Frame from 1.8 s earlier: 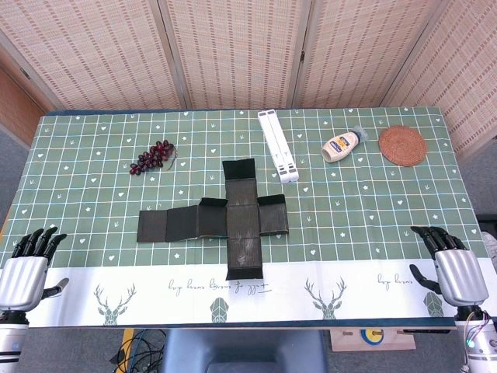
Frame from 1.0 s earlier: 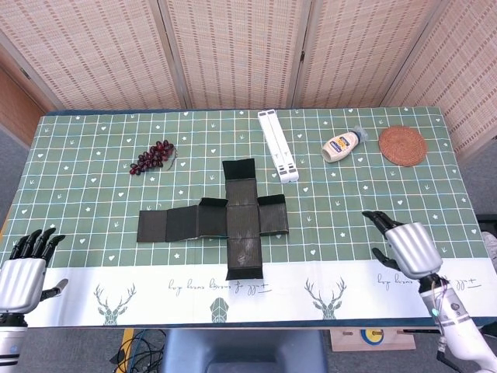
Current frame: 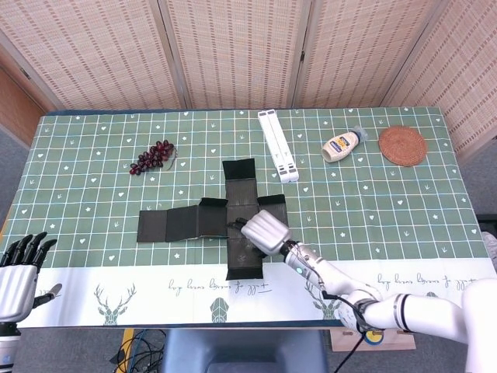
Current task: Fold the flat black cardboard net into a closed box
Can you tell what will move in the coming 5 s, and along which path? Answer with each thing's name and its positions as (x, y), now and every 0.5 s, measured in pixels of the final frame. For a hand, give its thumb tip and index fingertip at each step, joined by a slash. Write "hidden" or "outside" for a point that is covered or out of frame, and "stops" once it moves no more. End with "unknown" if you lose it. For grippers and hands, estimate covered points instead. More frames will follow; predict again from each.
black cardboard box net: (223, 220) (223, 220) (221, 226) (228, 232) (235, 230) (232, 228) (232, 228) (259, 225) (279, 222) stops
left hand: (61, 285)/(56, 241) (59, 287)/(53, 243) (58, 288)/(52, 245) (60, 288)/(55, 245) (63, 287)/(60, 244) (65, 287)/(61, 244) (63, 289)/(59, 247) (65, 289)/(62, 247) (68, 288)/(65, 246) (69, 288)/(67, 246) (66, 290)/(63, 248)
right hand: (254, 250)/(228, 225) (237, 248)/(215, 230) (224, 250)/(206, 234) (233, 249)/(217, 233) (247, 243)/(225, 219) (238, 245)/(207, 209) (217, 248)/(187, 221) (244, 249)/(216, 226) (266, 242)/(240, 217) (259, 225)/(238, 192) (255, 211)/(235, 175)

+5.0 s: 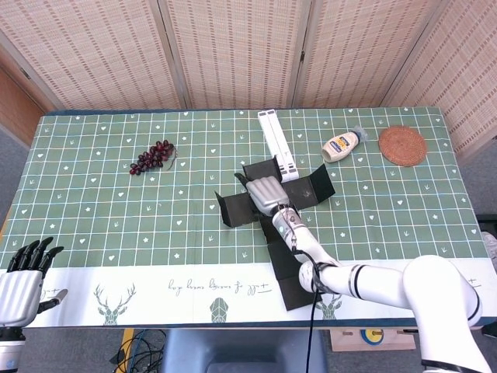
black cardboard box net: (279, 222) (279, 222) (265, 227) (247, 235) (243, 237) (251, 222) (256, 213) (256, 213) (244, 218) (233, 217) (231, 215)
right hand: (255, 211)/(235, 175) (259, 203)/(249, 173) (244, 214)/(233, 188) (221, 238)/(196, 212) (234, 268)/(202, 245) (253, 261)/(223, 241) (262, 248)/(232, 221) (260, 243)/(239, 220) (252, 243)/(237, 225) (244, 238)/(228, 218) (260, 235)/(241, 203)

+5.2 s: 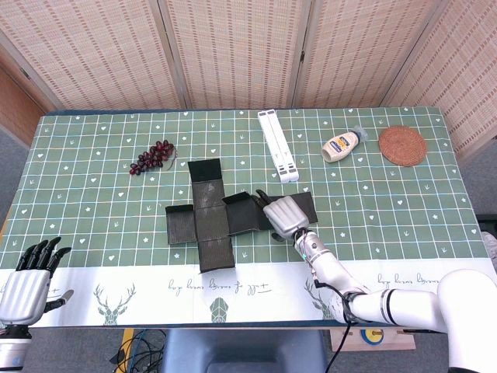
black cardboard box net: (231, 215) (231, 215) (231, 215) (231, 216) (230, 218) (226, 221) (223, 224) (222, 225) stops
left hand: (72, 291)/(71, 249) (73, 291)/(71, 249) (73, 292)/(71, 250) (75, 288)/(74, 246) (95, 266)/(97, 228) (129, 244)/(136, 204) (147, 240)/(160, 195) (152, 244)/(166, 198) (163, 247)/(174, 197) (178, 248)/(179, 196) (183, 252)/(180, 198)
right hand: (273, 235)/(252, 197) (275, 237)/(258, 194) (272, 234)/(257, 193) (269, 232)/(255, 193) (265, 232)/(252, 195) (261, 234)/(246, 197) (259, 236)/(242, 198) (259, 236)/(241, 199) (258, 237)/(240, 200) (256, 238)/(237, 202) (253, 239)/(232, 205)

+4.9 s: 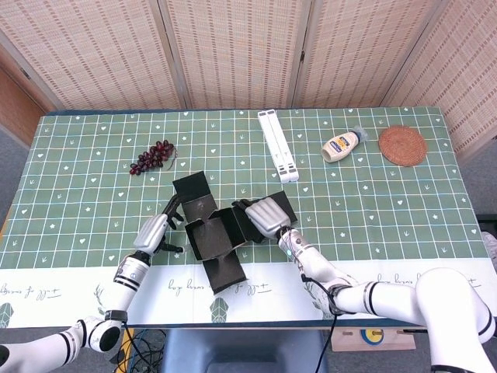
black cardboard box net: (224, 226) (223, 233) (223, 237) (221, 240) (223, 246) (224, 246) (222, 241) (220, 237) stops
left hand: (183, 250)/(180, 196) (184, 257)/(179, 207) (188, 260)/(183, 208) (194, 264)/(197, 211) (200, 270)/(203, 218) (204, 277)/(210, 226) (205, 278)/(203, 230) (205, 275)/(198, 232) (205, 273)/(196, 231) (203, 272)/(195, 230) (201, 271)/(195, 229)
right hand: (254, 239)/(234, 204) (248, 238)/(227, 208) (245, 239)/(221, 214) (240, 242)/(217, 218) (236, 247)/(214, 226) (231, 249)/(204, 229) (226, 249)/(200, 230) (224, 247)/(189, 223) (226, 246)/(190, 220) (227, 244)/(192, 217) (229, 244)/(194, 216)

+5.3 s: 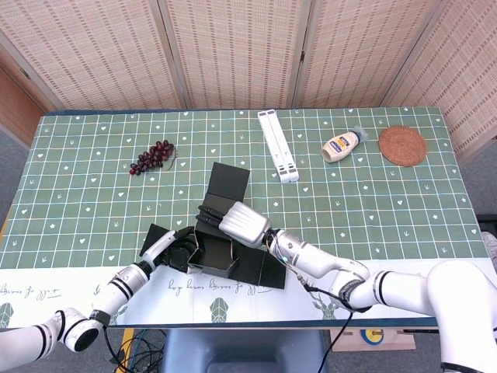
black cardboard box net: (219, 235) (210, 229) (192, 213) (173, 193) (169, 189) (172, 197) (172, 200) (175, 211) (188, 224) (191, 227) (192, 228)
left hand: (200, 270)/(194, 228) (196, 267)/(189, 225) (180, 253)/(170, 214) (161, 236)/(148, 198) (156, 229)/(143, 192) (157, 239)/(149, 200) (160, 246)/(154, 204) (167, 256)/(163, 211) (179, 267)/(180, 225) (183, 270)/(183, 228) (184, 271)/(182, 227)
right hand: (231, 245)/(196, 217) (236, 241)/(203, 214) (255, 232)/(217, 195) (266, 228)/(237, 183) (247, 228)/(223, 184) (228, 232)/(198, 188) (210, 236)/(179, 202) (199, 246)/(167, 224) (200, 254)/(173, 238) (204, 258)/(182, 246) (204, 260)/(187, 250)

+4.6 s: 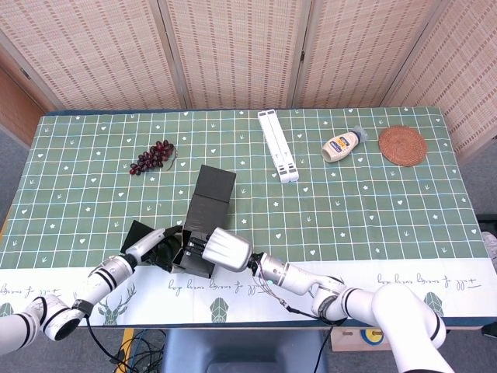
black cardboard box net: (191, 227) (192, 228) (192, 227) (192, 227) (192, 227) (192, 227) (192, 226) (191, 225) (188, 225) (180, 227) (173, 231)
left hand: (183, 270)/(182, 228) (184, 271)/(182, 227) (184, 271)/(182, 228) (185, 271)/(182, 228) (185, 271)/(182, 228) (185, 271)/(181, 228) (184, 271)/(180, 226) (176, 269)/(175, 218) (164, 266)/(164, 211) (156, 264)/(153, 208) (155, 264)/(151, 207)
right hand: (204, 259)/(184, 248) (203, 260)/(187, 251) (204, 263)/(190, 254) (204, 264)/(194, 257) (205, 264)/(196, 257) (207, 262)/(188, 251) (212, 259)/(184, 244) (234, 254)/(205, 232) (243, 248)/(217, 221) (224, 239)/(200, 213) (226, 249)/(204, 215)

